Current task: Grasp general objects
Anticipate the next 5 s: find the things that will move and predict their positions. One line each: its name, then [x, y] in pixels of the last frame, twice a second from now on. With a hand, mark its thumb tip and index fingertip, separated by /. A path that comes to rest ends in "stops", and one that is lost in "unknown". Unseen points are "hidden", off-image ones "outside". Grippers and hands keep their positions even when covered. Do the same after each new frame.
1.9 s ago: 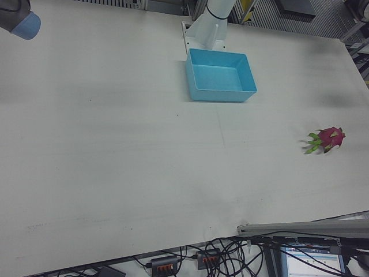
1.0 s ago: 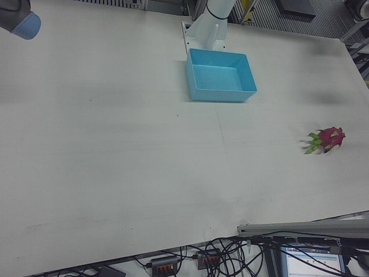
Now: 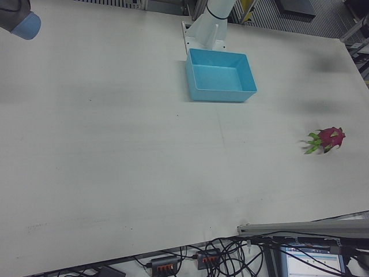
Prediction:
white five-fingered robot hand: outside outside outside outside [332, 118]/[347, 138] [331, 121]/[348, 142] [325, 121]/[342, 143] [322, 122]/[339, 145] [322, 125]/[339, 146] [322, 128]/[340, 148] [320, 128]/[338, 148]

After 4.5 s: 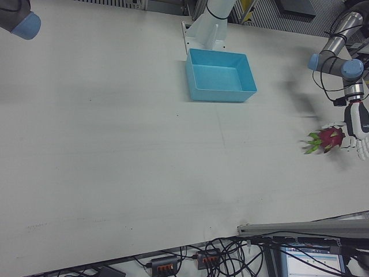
pink dragon fruit: [328, 139] [328, 139] [327, 139] [327, 139] [327, 139] [328, 139] [329, 138] [336, 134] [342, 130] [333, 115] [310, 93]
white five-fingered robot hand: [322, 128]/[340, 148] [321, 128]/[338, 148] [319, 128]/[336, 147] [318, 129]/[334, 147] [319, 129]/[333, 147] [320, 130]/[332, 147] [322, 129]/[332, 147] [328, 124]/[339, 144] [333, 119]/[345, 141] [326, 106]/[334, 128] [308, 84]/[307, 106]

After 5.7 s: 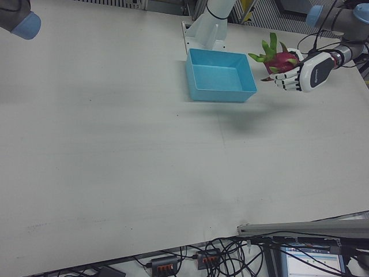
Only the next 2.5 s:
pink dragon fruit: [278, 61] [261, 40] [244, 20] [236, 34] [231, 55] [225, 76]
white five-fingered robot hand: [283, 54]/[270, 76] [267, 34]/[253, 55] [252, 13]/[237, 34] [243, 11]/[227, 29] [236, 12]/[218, 28] [229, 13]/[209, 27]

